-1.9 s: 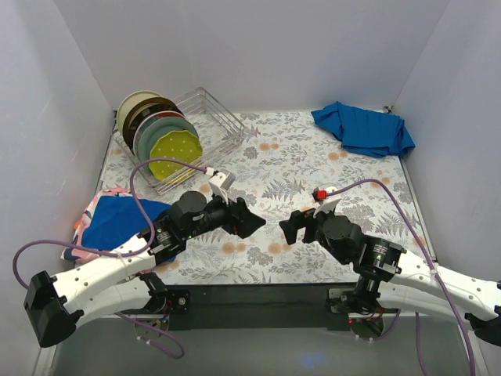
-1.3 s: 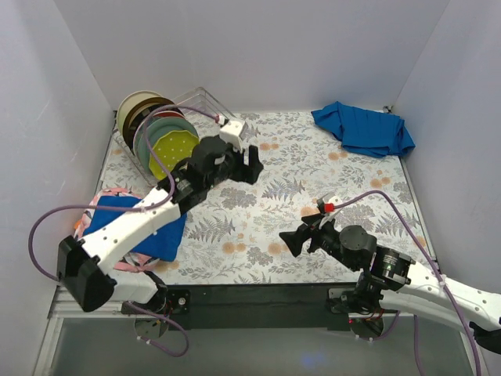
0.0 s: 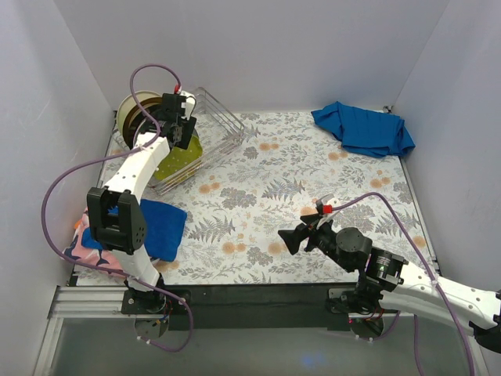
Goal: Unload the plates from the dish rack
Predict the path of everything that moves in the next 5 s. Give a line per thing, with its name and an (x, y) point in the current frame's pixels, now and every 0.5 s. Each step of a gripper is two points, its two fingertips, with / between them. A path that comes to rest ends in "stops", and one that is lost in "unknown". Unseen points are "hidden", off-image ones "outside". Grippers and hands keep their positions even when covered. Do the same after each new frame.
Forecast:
robot's left gripper: (158, 135)/(178, 141) (159, 135)/(178, 141) (163, 139)/(179, 143) (167, 143)/(181, 147) (170, 144)/(179, 149) (173, 145)/(181, 150) (176, 147)/(184, 153) (175, 146)/(183, 151) (176, 147)/(185, 153) stops

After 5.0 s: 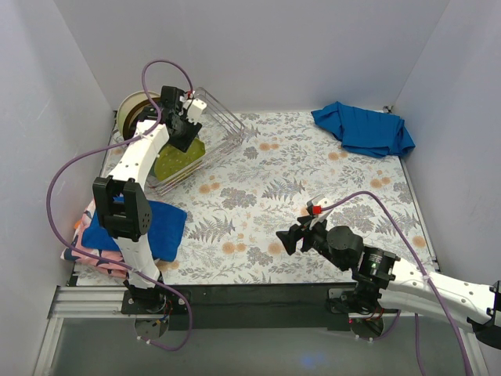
green polka-dot plate: (179, 159) (179, 159) (180, 159) (180, 160) (181, 161) (182, 161) (184, 159) (186, 157) stops
robot's left gripper: (178, 144)/(188, 150) (178, 144)/(186, 149) (179, 143)/(186, 149) (179, 145)/(184, 152) (180, 145)/(184, 151) (180, 144)/(183, 150) (183, 139)/(186, 144) (185, 136)/(188, 141) (186, 134)/(189, 140) (188, 132)/(190, 137) (188, 130)/(191, 135)

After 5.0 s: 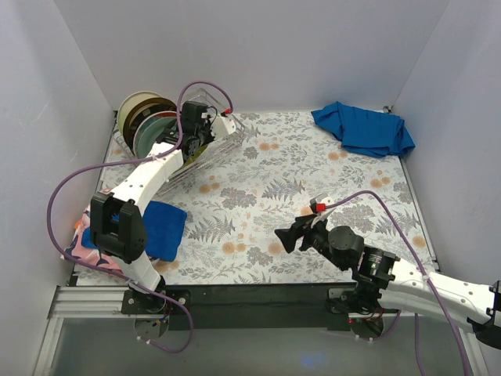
green polka-dot plate: (189, 155) (185, 144) (213, 139) (214, 139) (214, 139) (214, 139) (214, 139) (215, 139) (216, 140) (218, 141) (220, 142)
robot's left gripper: (188, 130)/(191, 135) (180, 107)/(181, 109) (177, 101)/(181, 104) (194, 88)/(211, 96) (189, 102)/(207, 106) (201, 119)/(214, 123) (203, 118)/(217, 124) (206, 118)/(215, 123) (213, 124)/(221, 129) (218, 128)/(223, 132) (222, 130)/(227, 134)

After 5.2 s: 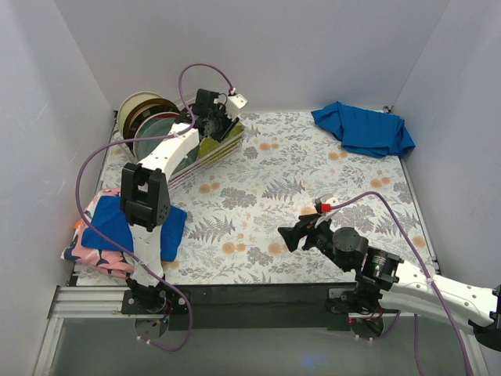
green polka-dot plate: (221, 142) (220, 139) (218, 135) (219, 133) (223, 117) (244, 131) (259, 153) (261, 170) (259, 183) (267, 174) (289, 147)
robot's left gripper: (222, 130)/(227, 135) (216, 121)/(221, 125) (215, 122)/(220, 126) (216, 120)/(221, 124) (215, 99)/(221, 103) (238, 111)/(243, 113) (247, 140)/(250, 140) (248, 155)/(250, 155) (243, 169)/(247, 169) (225, 167)/(235, 164) (222, 191)/(232, 190)
robot's right gripper: (279, 228)/(297, 217) (278, 228)/(297, 217) (278, 228)/(297, 217) (278, 228)/(297, 217) (278, 228)/(296, 217) (278, 227)/(295, 218) (290, 188)/(307, 188) (283, 179)/(295, 179) (281, 181)/(282, 182) (302, 172)/(303, 173) (312, 147)/(314, 149)

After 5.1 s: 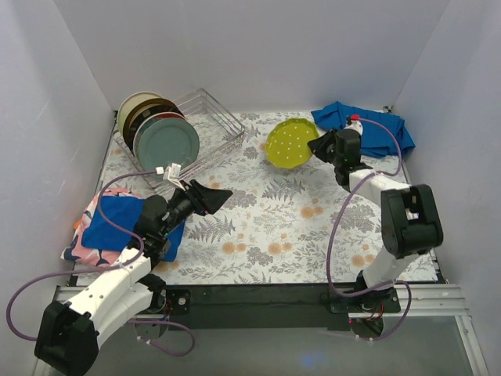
green polka-dot plate: (292, 143) (281, 131) stops
robot's left gripper: (221, 191)/(232, 191) (223, 193)/(233, 196) (223, 193)/(234, 196) (223, 194)/(234, 196) (226, 180)/(238, 181) (224, 132)/(241, 134) (147, 132)/(163, 128) (141, 136)/(155, 132) (143, 138)/(156, 135) (155, 136)/(165, 136) (164, 140)/(172, 143)
robot's right gripper: (311, 143)/(313, 144) (299, 130)/(301, 132) (299, 130)/(303, 135) (310, 132)/(315, 137) (303, 132)/(313, 135) (285, 190)/(301, 184) (286, 199)/(301, 192) stops

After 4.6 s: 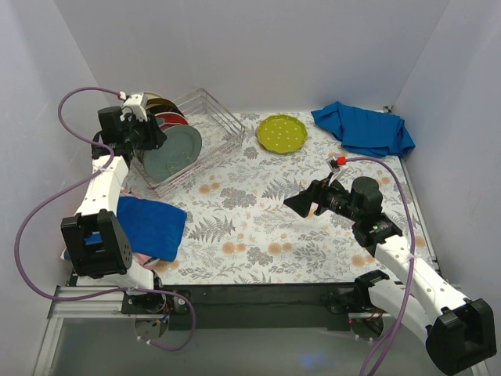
gray-teal plate: (172, 152) (175, 154) (175, 155) (175, 155) (174, 154) (174, 153) (176, 145) (182, 138) (206, 145) (231, 152) (251, 174)
robot's left gripper: (159, 136)/(167, 137) (169, 140)/(176, 143) (171, 138)/(177, 143) (174, 139)/(179, 146) (173, 139)/(175, 141) (174, 138)/(176, 141) (176, 128)/(178, 131) (180, 119)/(182, 122) (191, 112)/(194, 114) (210, 136)/(212, 136) (234, 166)/(235, 165)

